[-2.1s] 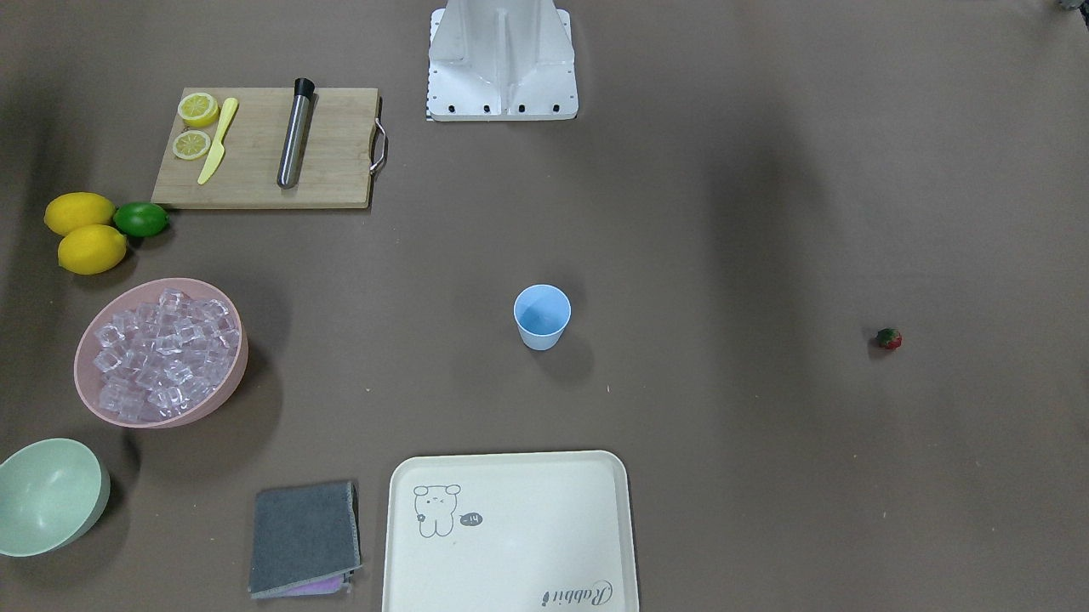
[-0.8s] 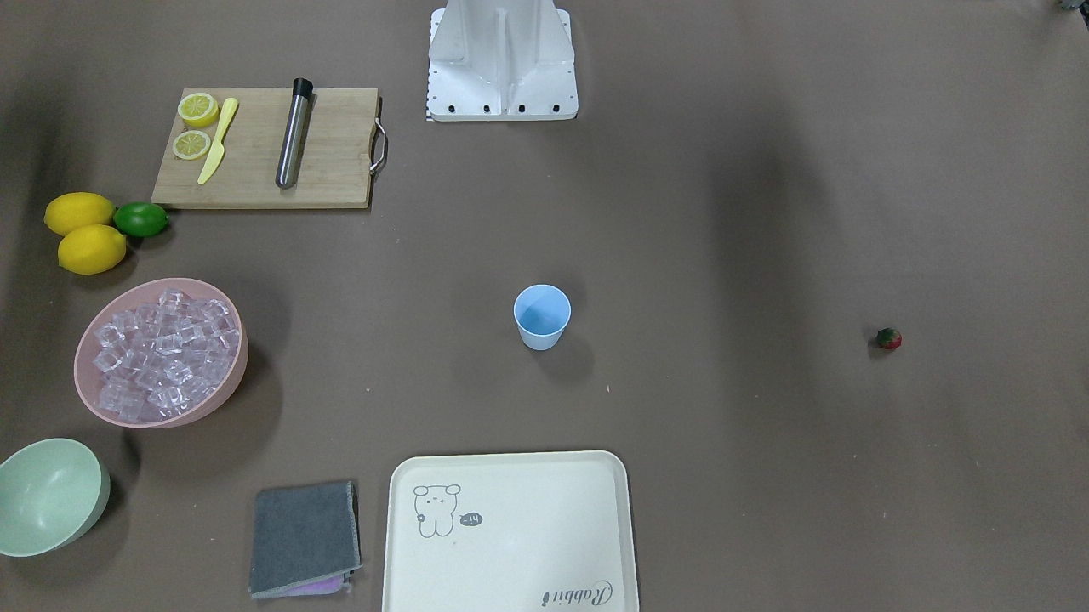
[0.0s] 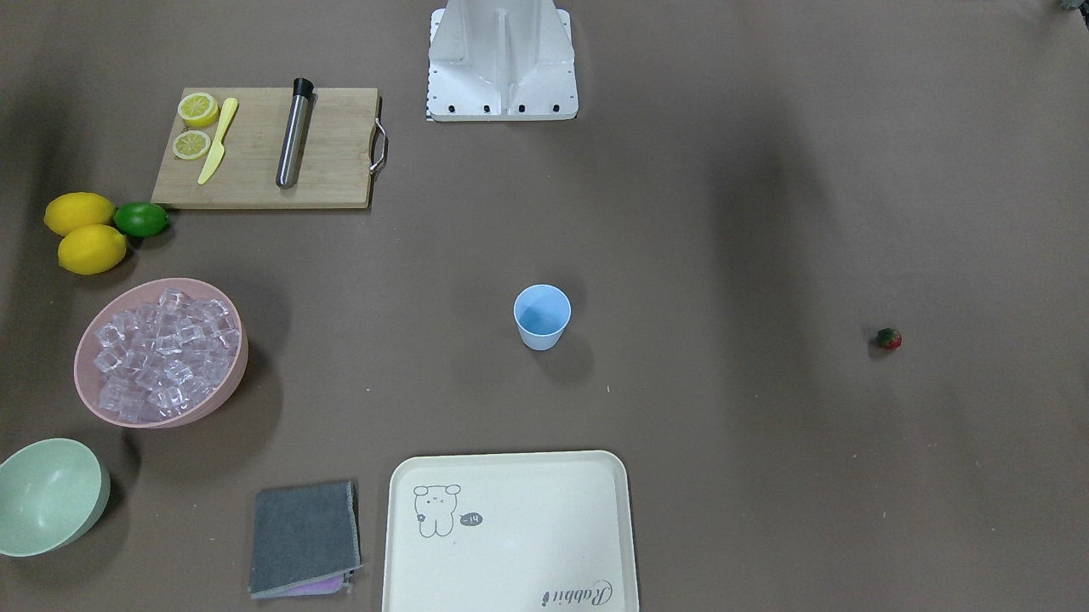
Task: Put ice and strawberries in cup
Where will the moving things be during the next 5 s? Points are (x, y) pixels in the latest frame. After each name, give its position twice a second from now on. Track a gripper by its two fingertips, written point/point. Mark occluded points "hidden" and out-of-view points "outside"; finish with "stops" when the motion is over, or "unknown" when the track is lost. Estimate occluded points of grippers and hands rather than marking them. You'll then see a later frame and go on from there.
robot's right gripper: outside outside outside outside outside outside outside outside (26, 282)/outside (156, 291)/(85, 308) (183, 323)/(124, 338)

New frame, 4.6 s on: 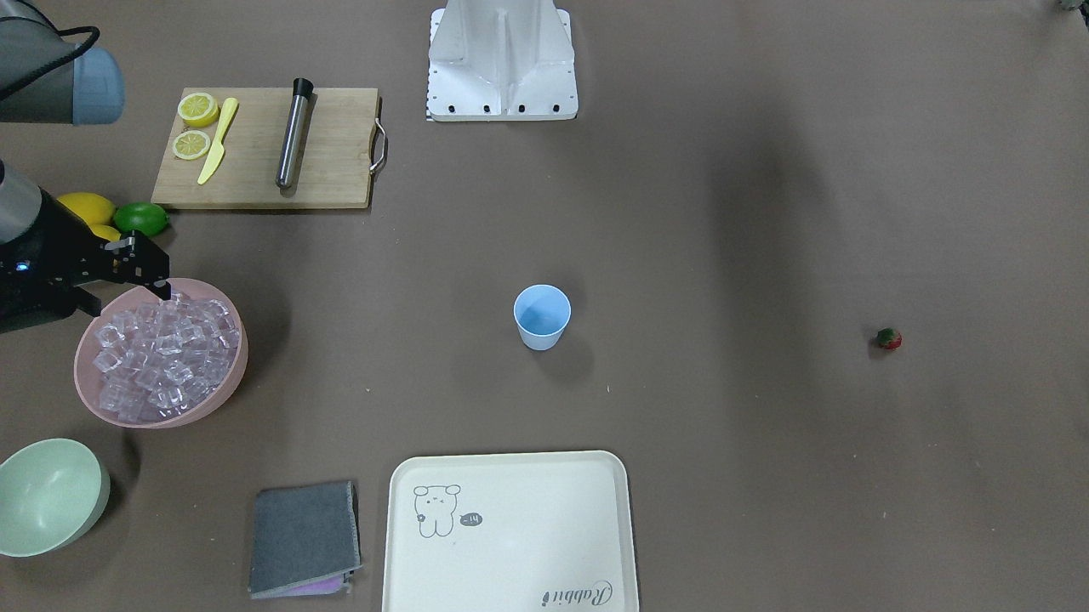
clear ice cube: (189, 332) (189, 332) (189, 332) (188, 332) (185, 335) (192, 338) (209, 341) (226, 343) (275, 339) (371, 323) (467, 307)
robot's right gripper: (169, 295)/(102, 311) (187, 331)/(129, 346) (201, 334)/(145, 349) (205, 334)/(150, 349) (201, 337)/(149, 350) (189, 342)/(160, 349) (174, 348)/(155, 353) (185, 356)/(165, 362) (328, 313)/(308, 319) (469, 277)/(451, 282) (525, 285)/(507, 289)

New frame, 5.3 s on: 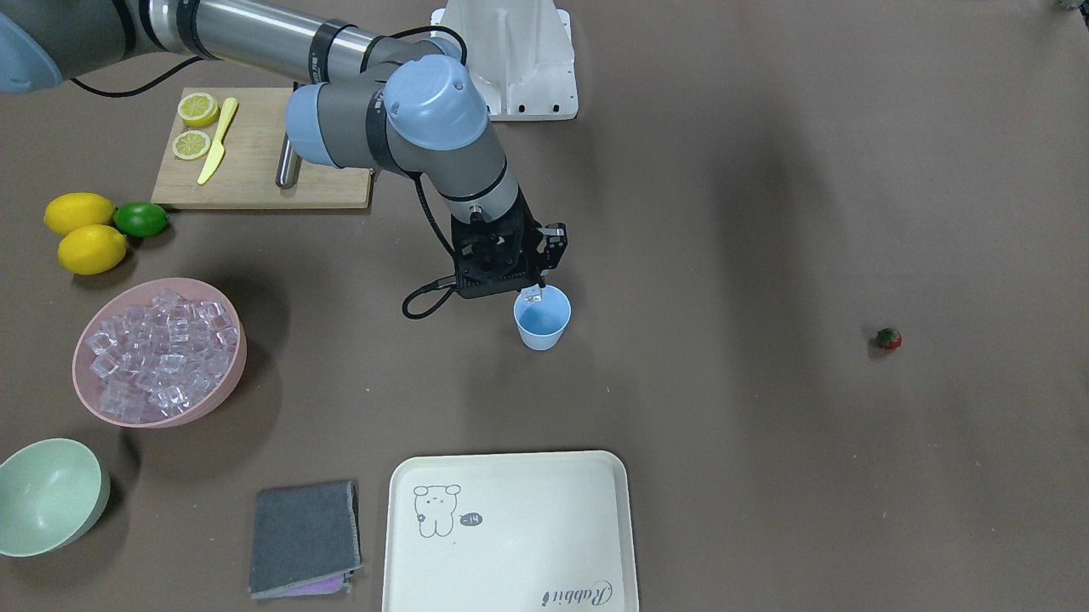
clear ice cube: (534, 296) (538, 312) (541, 323) stops
robot's right gripper: (542, 288)/(524, 291) (548, 292)/(530, 295) (562, 283)/(502, 293) (421, 278)/(348, 284) (245, 308)/(163, 323) (179, 337)/(99, 354) (191, 353)/(117, 370) (216, 344)/(145, 359) (212, 347)/(144, 361) (208, 351)/(150, 361) (205, 352)/(154, 362)

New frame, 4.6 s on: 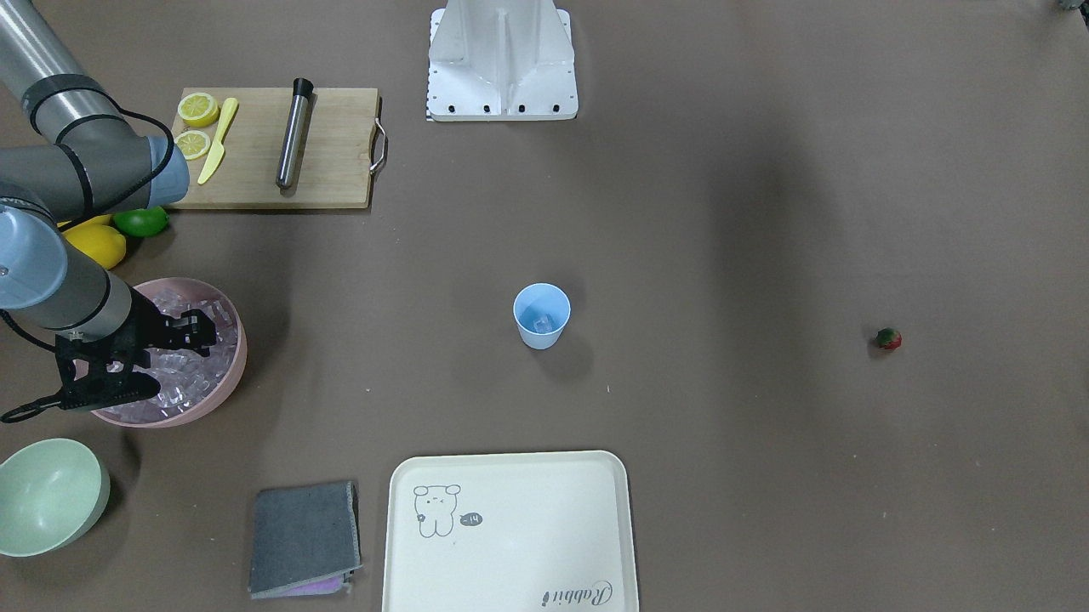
clear ice cube: (194, 352) (190, 353) (187, 353) (205, 350) (317, 330) (430, 310) (533, 293) (532, 302) (531, 311) stops
robot's right gripper: (207, 351)/(150, 362) (204, 354)/(159, 362) (192, 358)/(173, 362) (204, 344)/(183, 349) (360, 277)/(340, 282) (506, 278)/(487, 283) (541, 292)/(523, 295) (542, 300)/(522, 304) (564, 289)/(502, 298) (445, 296)/(373, 299) (263, 308)/(185, 322)

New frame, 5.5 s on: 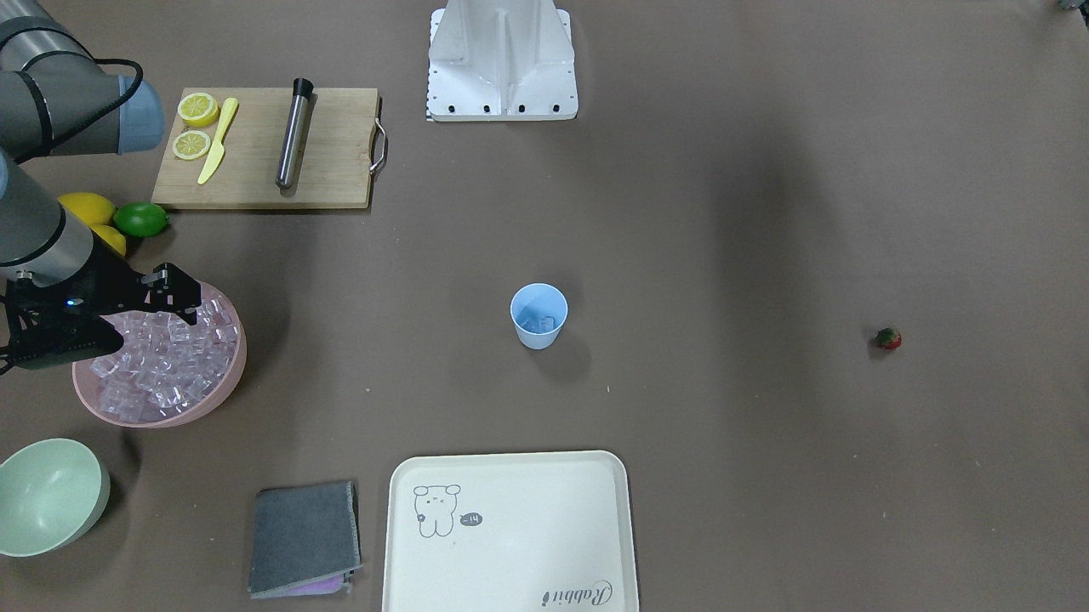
clear ice cube: (201, 330) (201, 330) (201, 330) (201, 330) (202, 330) (222, 331) (247, 332) (315, 325) (423, 310) (530, 294) (535, 311)
robot's right gripper: (194, 320)/(118, 335) (204, 326)/(134, 339) (217, 321)/(156, 333) (218, 324)/(159, 334) (212, 327)/(167, 335) (203, 334)/(178, 339) (220, 340)/(195, 346) (358, 304)/(333, 311) (492, 293)/(468, 297) (539, 298)/(516, 301) (549, 293)/(525, 296)

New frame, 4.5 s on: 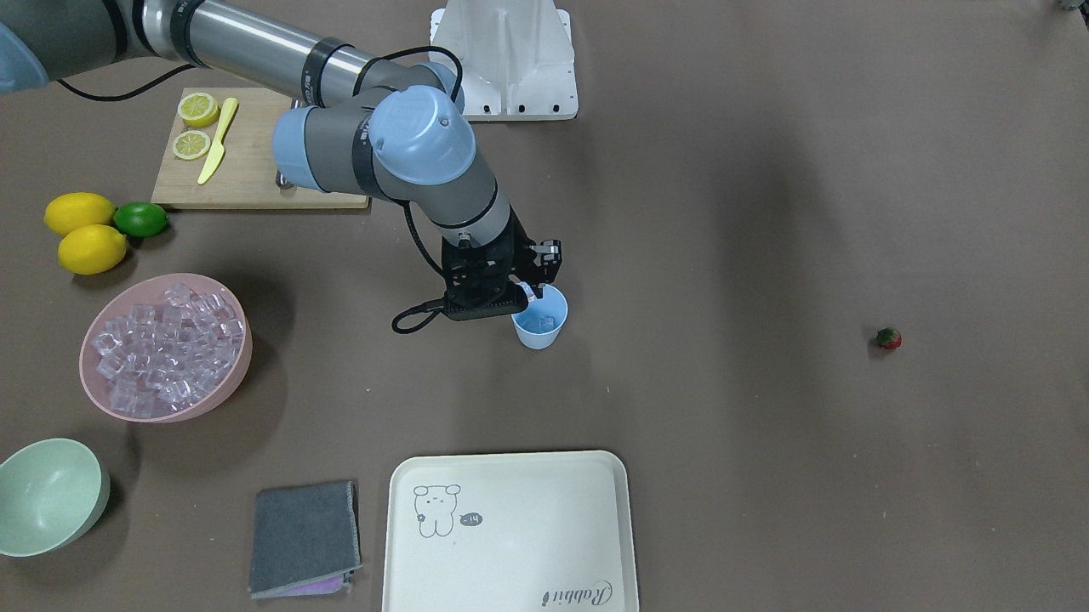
clear ice cube: (531, 294) (535, 311) stops
red strawberry: (888, 340) (888, 340) (888, 340) (888, 340) (888, 340) (888, 340) (888, 340) (888, 340) (890, 339) (874, 332) (843, 322)
robot's left gripper: outside outside outside outside (1074, 274)/(1010, 265) (975, 292)/(916, 286) (928, 331)/(871, 328) (921, 345)/(866, 342) (908, 345)/(868, 343) (902, 342)/(881, 340) (925, 356)/(900, 355)
robot's right gripper: (539, 298)/(516, 301) (549, 293)/(525, 296) (567, 295)/(502, 301) (480, 302)/(413, 309) (316, 322)/(249, 332) (261, 327)/(194, 338) stops

